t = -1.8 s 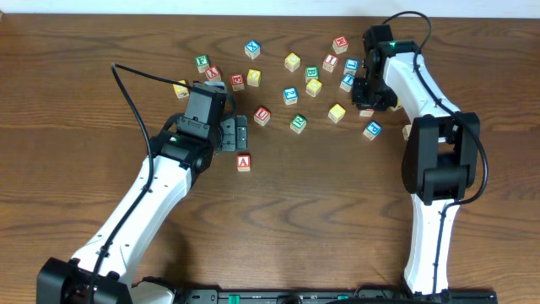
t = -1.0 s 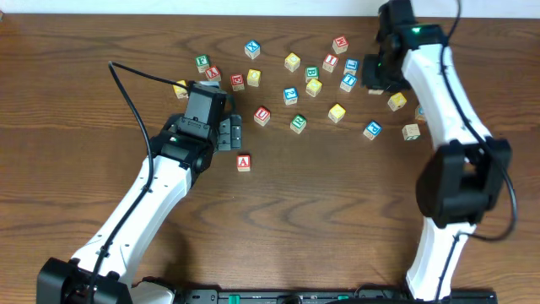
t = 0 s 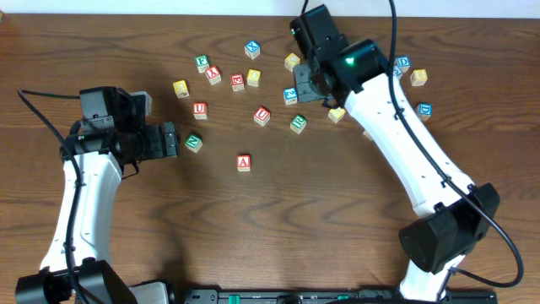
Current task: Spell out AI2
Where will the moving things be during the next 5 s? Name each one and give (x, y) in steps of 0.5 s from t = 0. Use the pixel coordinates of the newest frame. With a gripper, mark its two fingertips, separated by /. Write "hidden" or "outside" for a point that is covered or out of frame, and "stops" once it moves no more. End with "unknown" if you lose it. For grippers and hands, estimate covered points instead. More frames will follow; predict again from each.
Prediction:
robot's right gripper: (312, 83)/(321, 82) (298, 106)/(306, 104) (278, 122)/(286, 119) (281, 146)/(288, 143) (260, 155)/(266, 152) (260, 154)/(267, 151) (265, 160)/(271, 157) (267, 159)/(274, 158) (268, 163)/(275, 162) stops

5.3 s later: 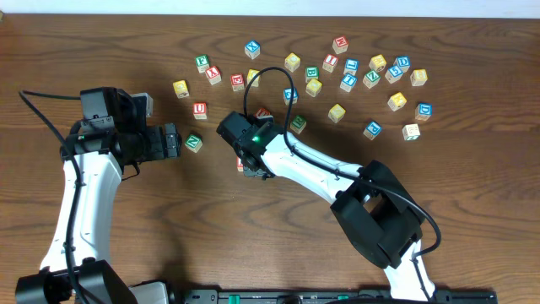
robot's left gripper: (140, 142)/(179, 140) (140, 142)/(179, 140) (140, 142)/(179, 140) (140, 142)/(179, 140) (140, 142)/(179, 140) (140, 142)/(179, 140) (140, 142)/(179, 140) (141, 143)/(179, 141) (141, 143)/(179, 141) (144, 143)/(183, 141) (180, 135)/(217, 143)
robot's right gripper: (264, 163)/(272, 162) (262, 163)/(274, 162) (261, 163)/(275, 162) (261, 163)/(276, 161) (260, 163)/(277, 161) (261, 163)/(278, 161) (262, 139)/(284, 137) (281, 95)/(309, 99) (301, 83)/(330, 92) (345, 71)/(382, 77) (367, 74)/(408, 71)

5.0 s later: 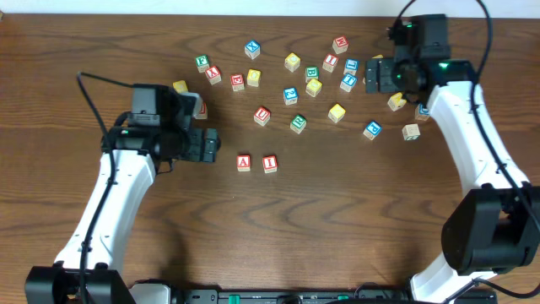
robot's left gripper: (180, 135)/(217, 143) (198, 89)/(233, 106) (260, 66)/(281, 98) (269, 59)/(286, 92) (274, 74)/(287, 106) (290, 72)/(300, 105) (290, 76)/(300, 108) (289, 82)/(299, 114) (292, 81)/(300, 107) (293, 85)/(298, 102) (290, 87)/(295, 102)
robot's right gripper: (367, 74)/(408, 71) (373, 79)/(412, 76) (371, 85)/(410, 79) stops

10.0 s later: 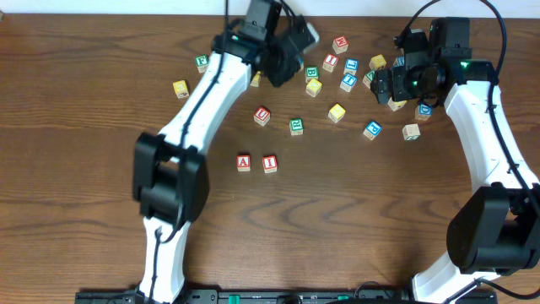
robot's left gripper: (291, 56)/(296, 64) (266, 40)/(276, 45) (286, 77)/(295, 82) (283, 108)/(293, 112) (287, 139)/(297, 141) (287, 146)/(297, 147) (287, 156)/(296, 157) (283, 154)/(292, 154) (287, 159)/(296, 160) (285, 159)/(294, 160) (282, 159)/(291, 159)

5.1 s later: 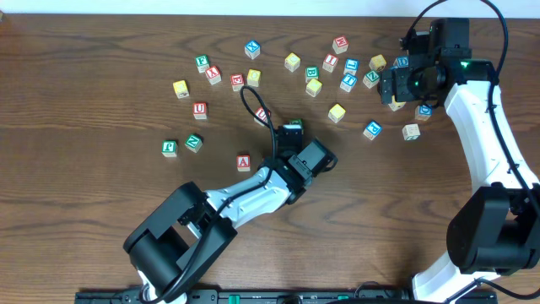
robot's left gripper: (282, 159)/(291, 159) (283, 159)/(292, 159) (284, 160)/(293, 160) (284, 162)/(293, 163) (283, 165)/(293, 165) (281, 165)/(296, 165) (280, 165)/(298, 165) (282, 156)/(300, 157) (270, 137)/(289, 138) (244, 127)/(264, 127) (214, 139)/(233, 136)

